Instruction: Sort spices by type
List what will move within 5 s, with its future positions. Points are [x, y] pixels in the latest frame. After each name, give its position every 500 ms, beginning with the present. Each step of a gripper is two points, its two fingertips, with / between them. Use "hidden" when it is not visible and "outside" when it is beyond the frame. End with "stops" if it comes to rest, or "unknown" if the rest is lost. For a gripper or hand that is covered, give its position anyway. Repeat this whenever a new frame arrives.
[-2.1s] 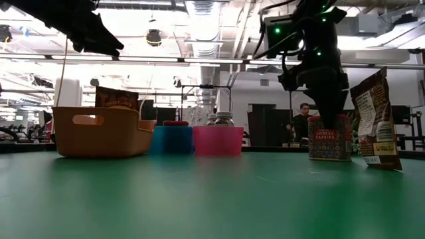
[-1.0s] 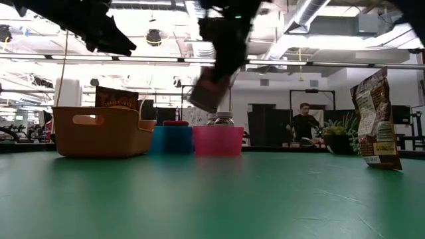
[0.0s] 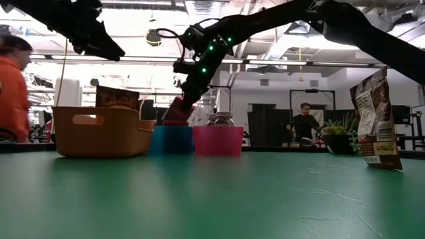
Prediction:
red smoked paprika tin: [177, 113] [185, 118] [182, 126] [181, 128] hidden hidden hidden hidden hidden hidden hidden
robot's left gripper: [120, 60]/[124, 56] [120, 59]/[124, 55] [121, 59]/[124, 55] [120, 59]/[124, 55] [120, 59]/[124, 55] [120, 59]/[124, 56] [122, 58]/[125, 53] [129, 67]/[132, 62] [148, 60]/[149, 51] [162, 56]/[164, 47] [164, 52]/[165, 44]
robot's right gripper: [181, 108]/[185, 104] [189, 113]/[193, 110] [185, 123]/[189, 120] [185, 125]/[189, 121] [185, 126]/[191, 122] [188, 94]/[195, 93] [203, 59]/[206, 61] [226, 63]/[227, 65] [257, 61]/[261, 66] [314, 61]/[324, 69] [357, 84]/[366, 84]

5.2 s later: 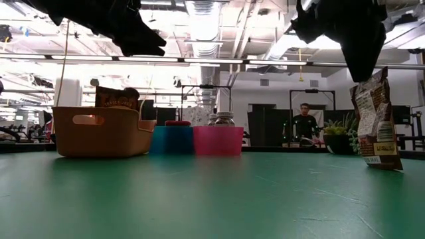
brown spice pouch: [376, 121] [381, 121] [379, 121] [379, 121] [379, 121] [375, 121] [345, 116] [273, 83] [217, 49] [203, 42] [201, 42]
robot's left gripper: [164, 52]/[165, 44] [163, 53]/[164, 45] [163, 53]/[164, 45] [183, 45]/[178, 33] [183, 44]/[178, 32] [183, 45]/[178, 32] [185, 39]/[181, 26] [187, 21]/[180, 7] [188, 14]/outside [189, 16]/[186, 0] [203, 18]/[203, 3]
robot's right gripper: [360, 85]/[367, 86] [360, 85]/[360, 85] [360, 85]/[360, 85] [346, 76]/[346, 77] [381, 68]/[378, 71] [399, 87]/[395, 88] [366, 95]/[366, 95] [290, 63]/[290, 63] [236, 34]/[236, 34] [216, 22]/[216, 22] [220, 26]/[220, 26]

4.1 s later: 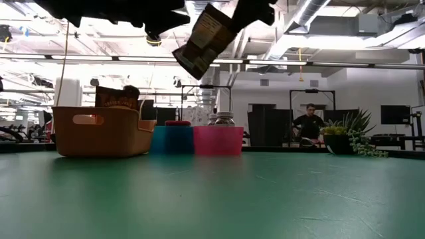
brown spice pouch: [205, 42] [203, 42] [200, 42] [206, 48] [209, 50] [219, 65] [194, 57] [154, 49] [139, 61] [130, 73] [121, 79]
robot's left gripper: [188, 16]/[183, 2] [190, 15]/outside [206, 19]/[206, 3] [220, 37]/[221, 25] [226, 30]/[226, 24] [222, 35]/[222, 35] [192, 30]/[192, 30] [152, 17]/[152, 17] [143, 28]/[143, 28] [137, 44]/[137, 44] [127, 47]/[127, 47]
robot's right gripper: [231, 31]/[231, 32] [215, 22]/[215, 22] [224, 28]/[224, 29] [226, 30]/[226, 30] [234, 34]/[234, 34] [232, 30]/[233, 36] [243, 46]/[245, 53] [227, 63]/[232, 65] [231, 80]/[235, 81] stops

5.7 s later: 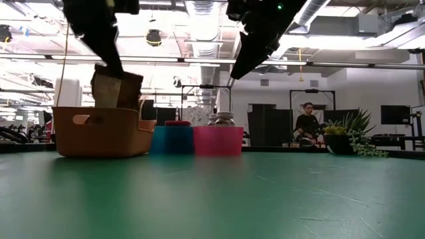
brown spice pouch: [115, 104] [104, 123] stops
robot's left gripper: [123, 69]/[123, 69] [107, 93]/[107, 93] [109, 94]/[107, 94] [124, 69]/[121, 67] [135, 21]/[129, 12] [115, 41]/[108, 30] [102, 55]/[93, 45] [89, 46]/[73, 33] [76, 37]/[52, 21] [67, 44]/[40, 30] [63, 46]/[33, 35]
robot's right gripper: [232, 77]/[235, 78] [230, 76]/[233, 77] [229, 75]/[233, 76] [236, 60]/[239, 63] [262, 43]/[262, 49] [279, 37]/[278, 43] [297, 41]/[296, 46] [317, 35]/[315, 41] [333, 30]/[330, 34] [331, 56]/[328, 59] [330, 62]/[328, 65]

